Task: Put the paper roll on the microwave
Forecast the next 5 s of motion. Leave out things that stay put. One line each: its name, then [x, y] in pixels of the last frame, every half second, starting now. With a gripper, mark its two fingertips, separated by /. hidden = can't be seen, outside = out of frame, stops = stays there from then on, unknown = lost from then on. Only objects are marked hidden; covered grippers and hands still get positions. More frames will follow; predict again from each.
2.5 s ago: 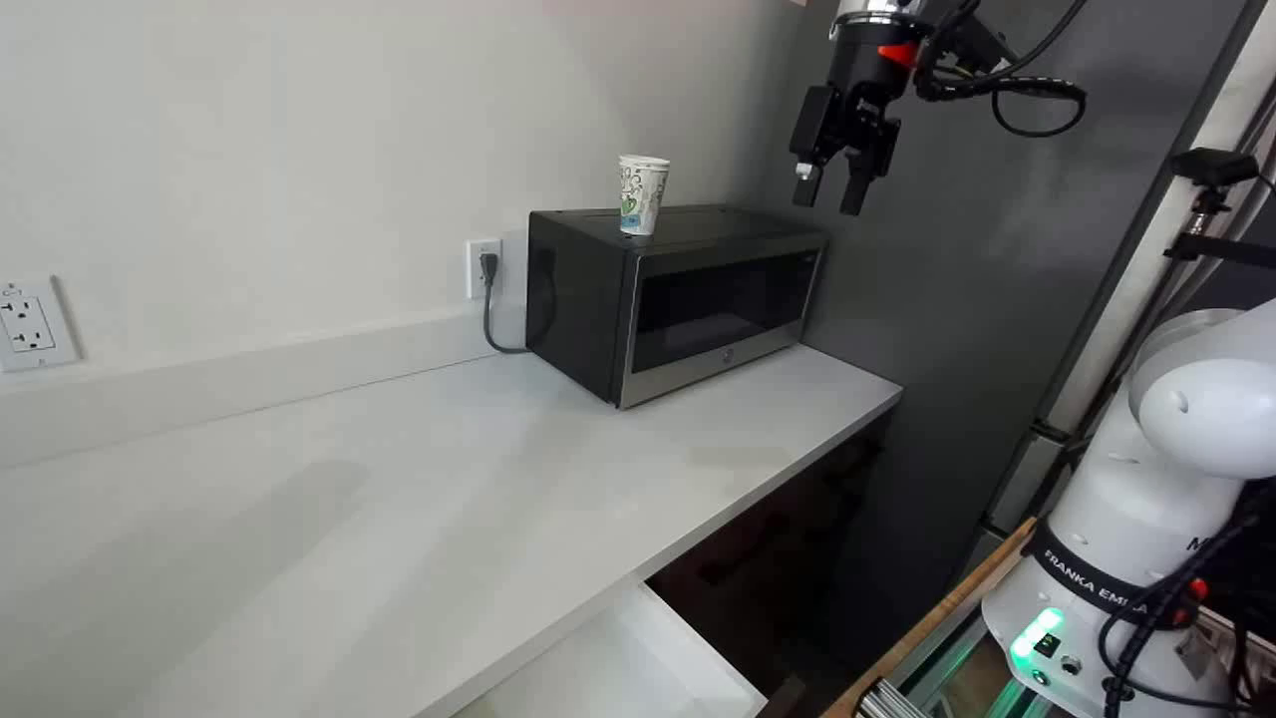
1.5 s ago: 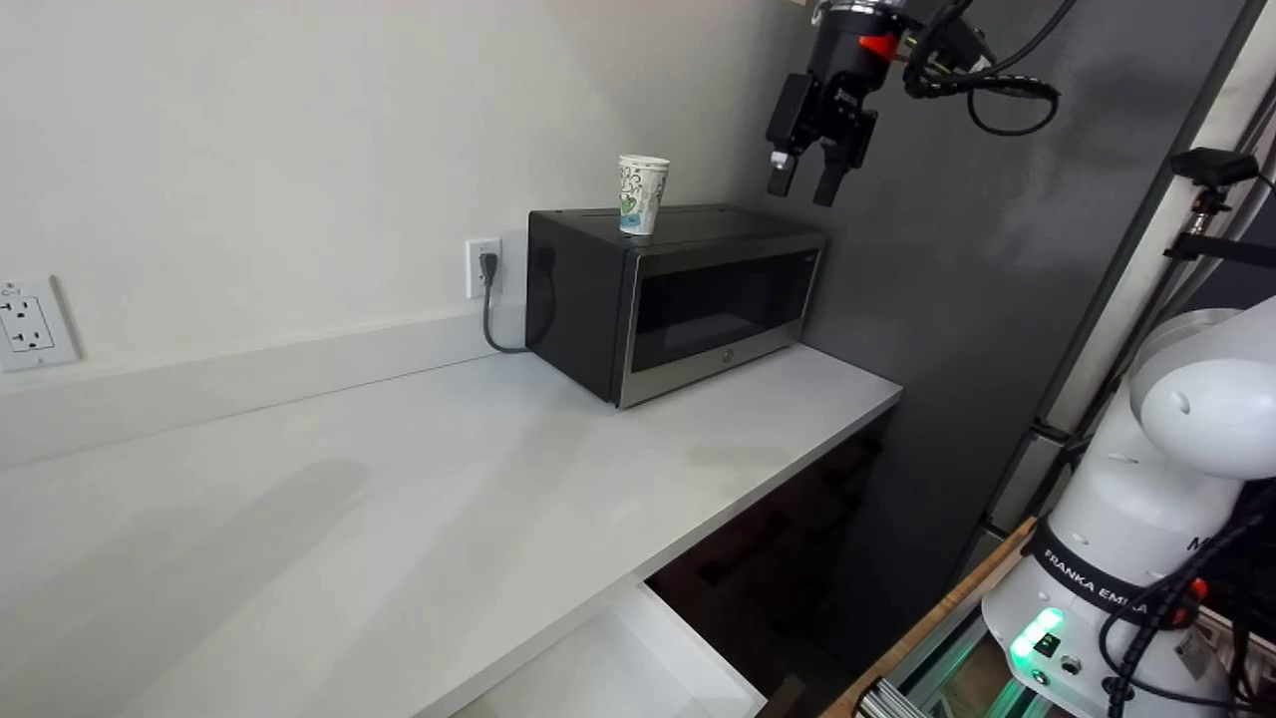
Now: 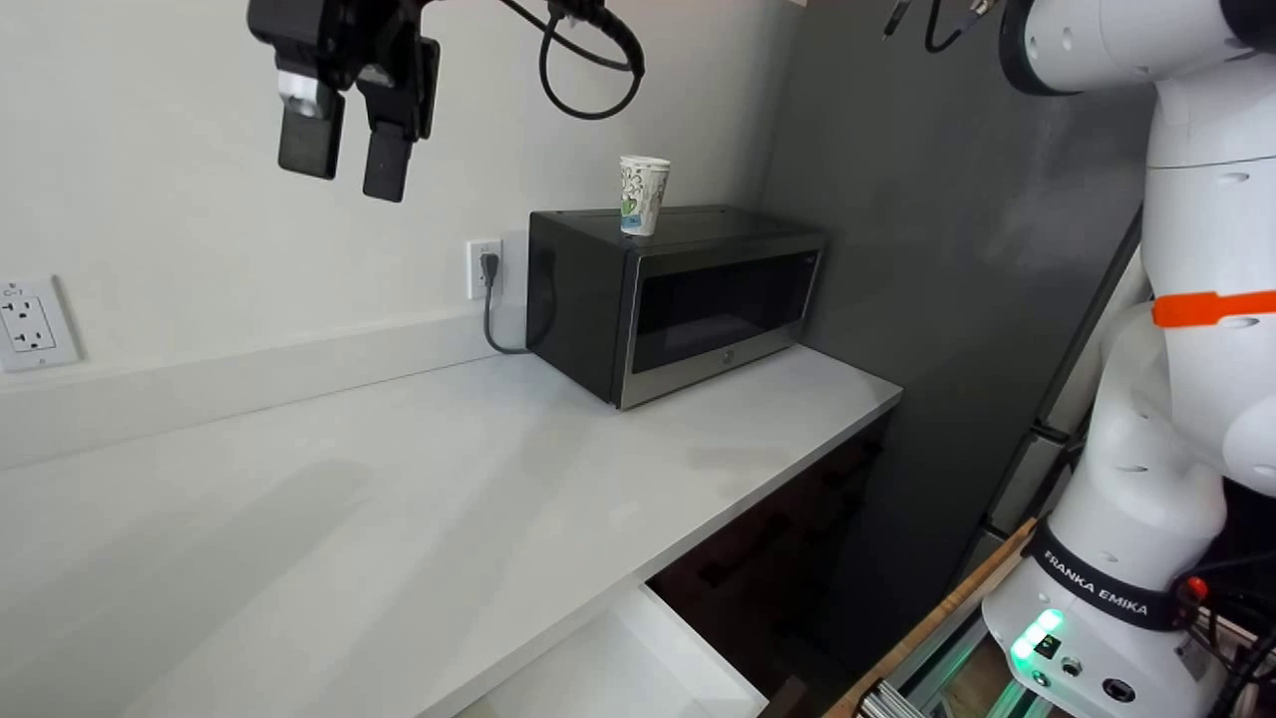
gripper: [379, 200]/[309, 178] [311, 247]/[226, 250] [143, 331]/[43, 417] [106, 318]/outside outside outside outside outside outside outside outside

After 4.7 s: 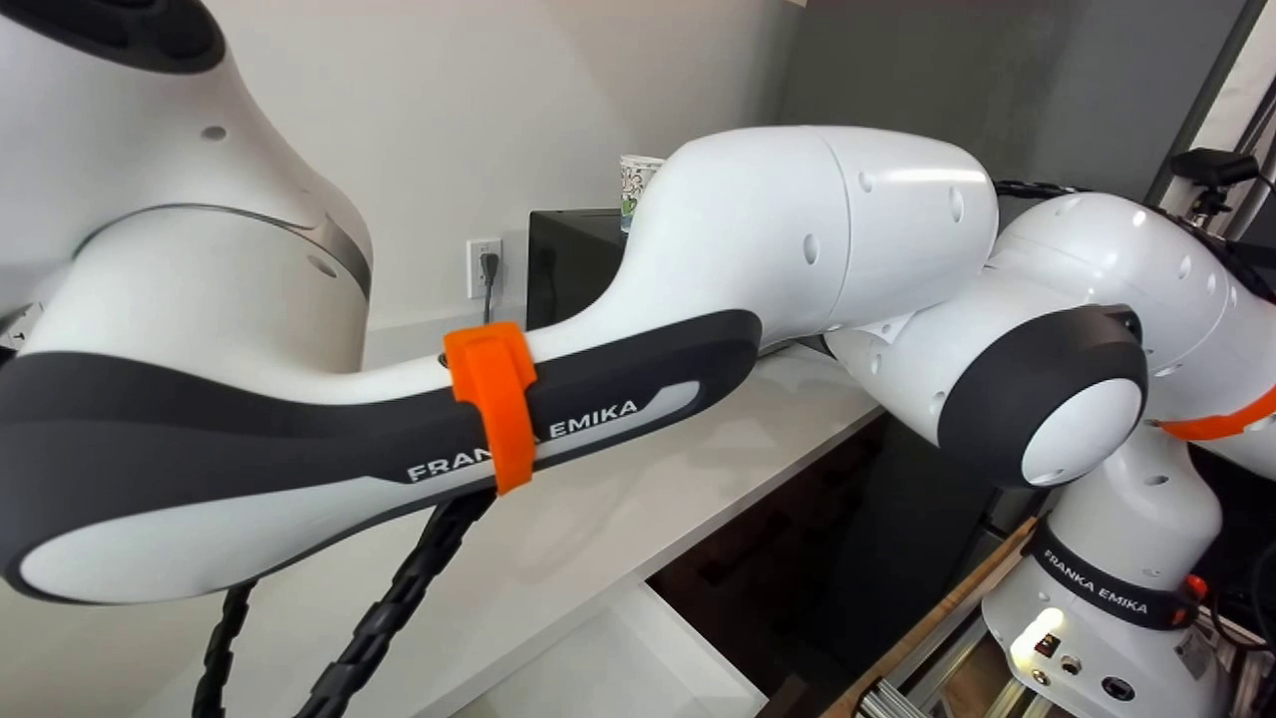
white paper towel roll: hidden hidden hidden [20, 656] [23, 614] [30, 588] [39, 601] [45, 604] [45, 607] [75, 504] [127, 331]
gripper: outside outside outside outside outside [38, 346]/outside [98, 374]/outside [99, 406]/outside [39, 452]/[3, 466] [9, 344]/outside [140, 149]/[114, 147]

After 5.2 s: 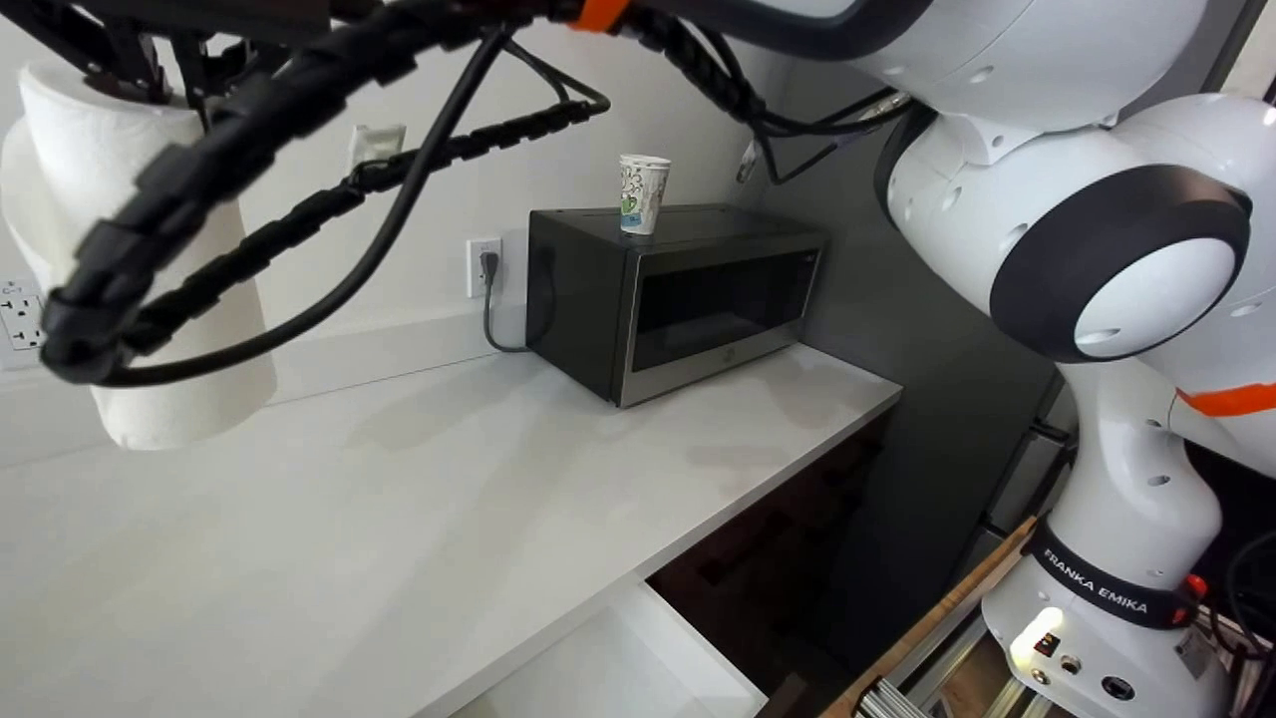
white paper towel roll: [148, 261] [205, 215] [445, 84] [529, 74] [650, 57] [773, 43] [794, 58] [814, 73] [816, 84] [804, 92] [722, 98]
gripper: [198, 123]/[174, 120] [261, 85]/[241, 81] outside outside outside outside outside outside [879, 5]/[874, 5] [854, 1]/outside [766, 34]/[763, 32]

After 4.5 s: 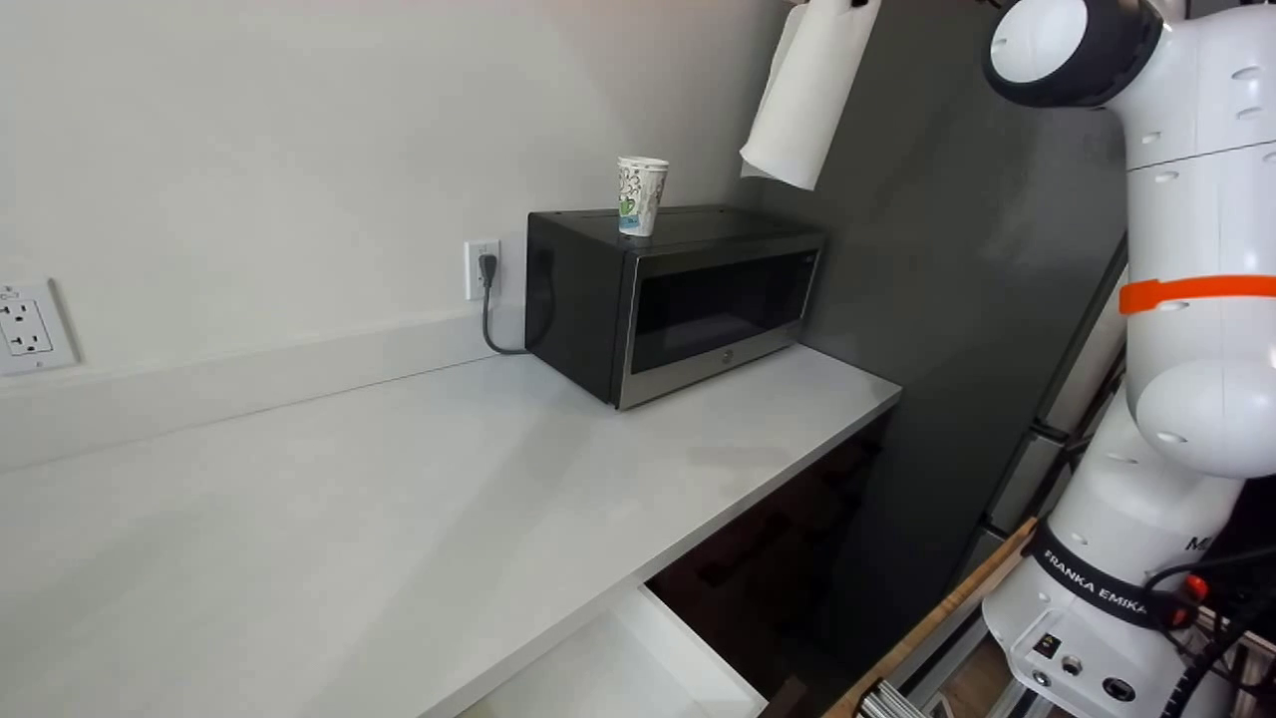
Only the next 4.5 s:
white paper towel roll: [809, 92] [727, 97] [719, 126] [714, 140] [713, 146] [719, 148] [720, 148] [714, 148] stops
gripper: [859, 3]/[854, 2] [769, 29]/[765, 27] [759, 68]/[755, 66] [752, 82]/[747, 80] [749, 89]/[744, 87] [758, 90]/[753, 89] [759, 90]/[754, 89] [769, 94]/[742, 91] [777, 89]/[737, 83] [771, 85]/[734, 74]

